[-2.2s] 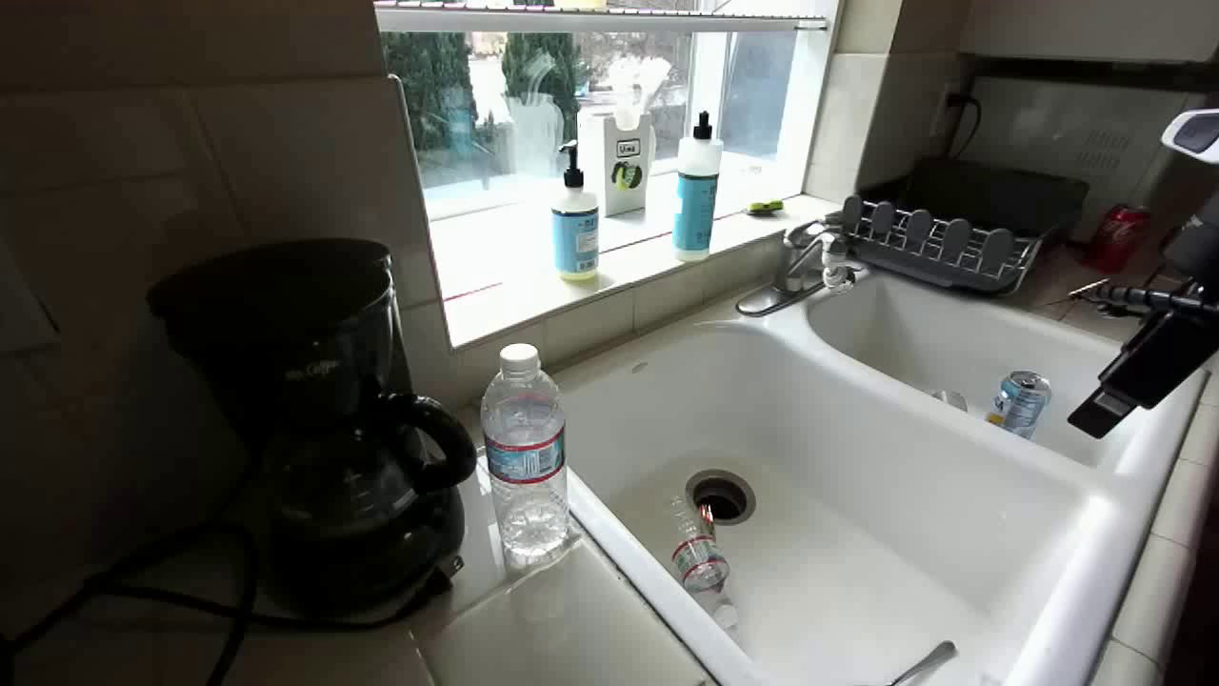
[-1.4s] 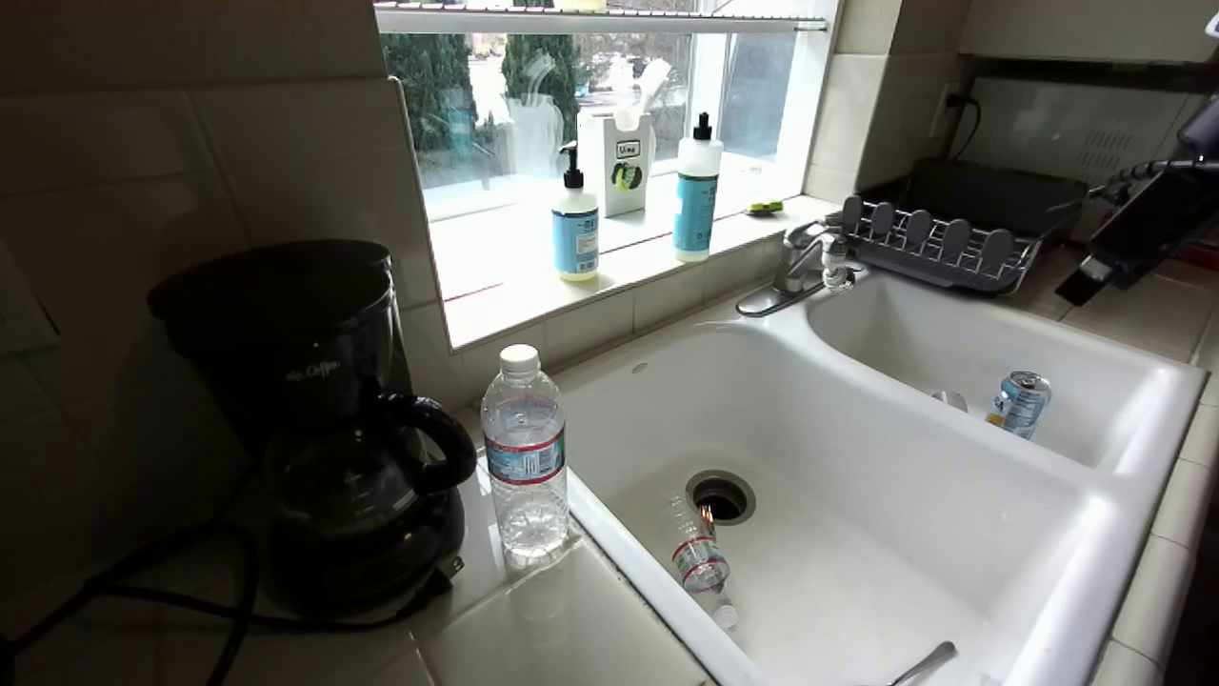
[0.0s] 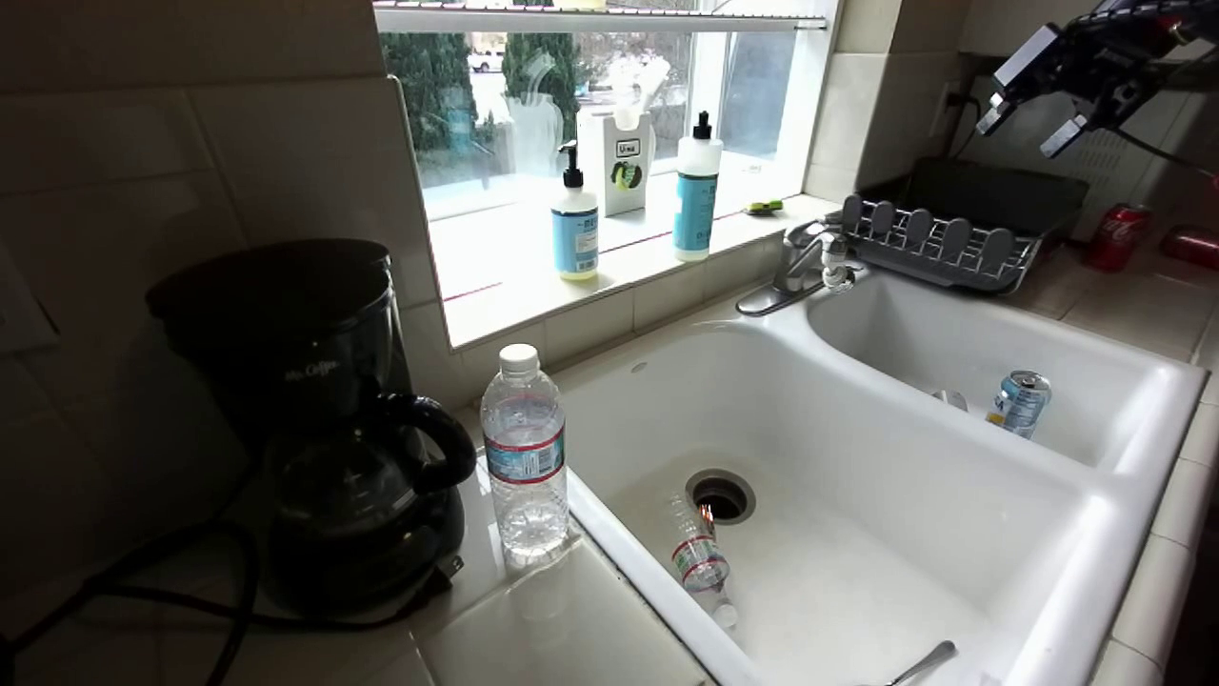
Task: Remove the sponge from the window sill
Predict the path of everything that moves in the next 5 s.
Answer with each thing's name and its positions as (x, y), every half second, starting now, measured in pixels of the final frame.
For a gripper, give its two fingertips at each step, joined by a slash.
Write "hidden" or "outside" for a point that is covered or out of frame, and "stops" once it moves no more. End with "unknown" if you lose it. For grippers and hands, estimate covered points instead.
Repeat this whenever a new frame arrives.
gripper: (1045, 155)/(986, 135) (1047, 147)/(986, 124) (1017, 132)/(961, 103) (949, 139)/(897, 114) (942, 137)/(890, 113) (942, 137)/(890, 113) (942, 137)/(890, 113) (929, 144)/(881, 119) (908, 152)/(862, 127) (884, 160)/(840, 136) (876, 169)/(831, 151)

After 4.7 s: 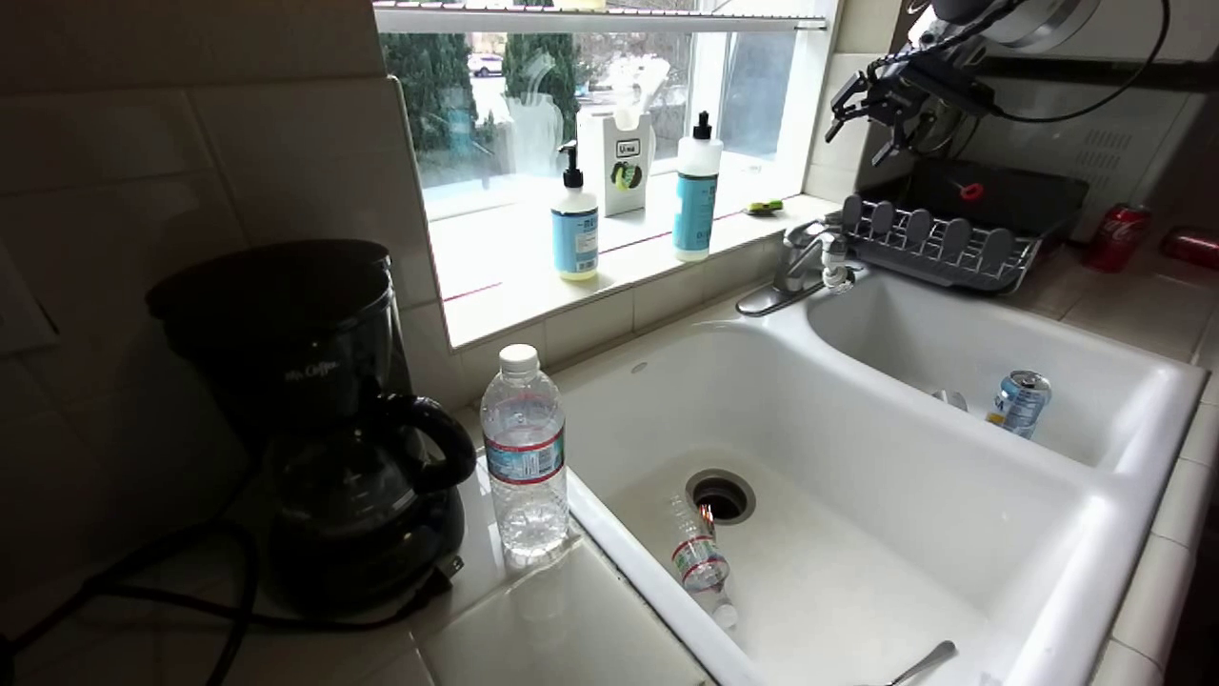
green and yellow sponge: (764, 206) (764, 206) (764, 206) (764, 206) (764, 206) (764, 206) (762, 206) (760, 204) (758, 176) (756, 159) (771, 142)
gripper: (873, 165)/(829, 143) (870, 171)/(824, 156) (862, 173)/(817, 159) (832, 192)/(791, 178) (801, 196)/(770, 182) (787, 206)/(764, 195) (779, 209)/(769, 204) (776, 204)/(775, 204) (777, 172)/(776, 172) (775, 158)/(774, 157) (797, 140)/(797, 139)

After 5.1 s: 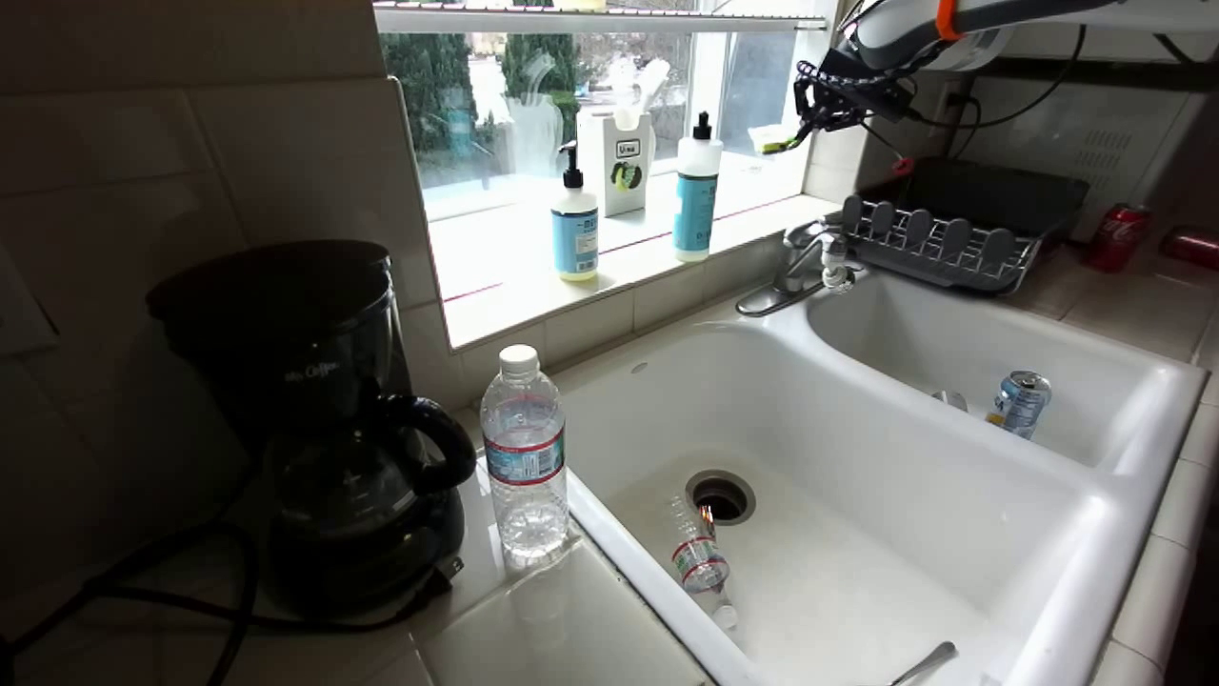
green and yellow sponge: (773, 139) (826, 119) (879, 100) (928, 80) (960, 60) hidden hidden hidden hidden hidden hidden
gripper: (801, 138)/(800, 137) (830, 134)/(829, 133) (876, 126)/(875, 126) (979, 79)/(978, 78) (1012, 63)/(1011, 62) (994, 27)/(994, 26) outside outside outside outside outside

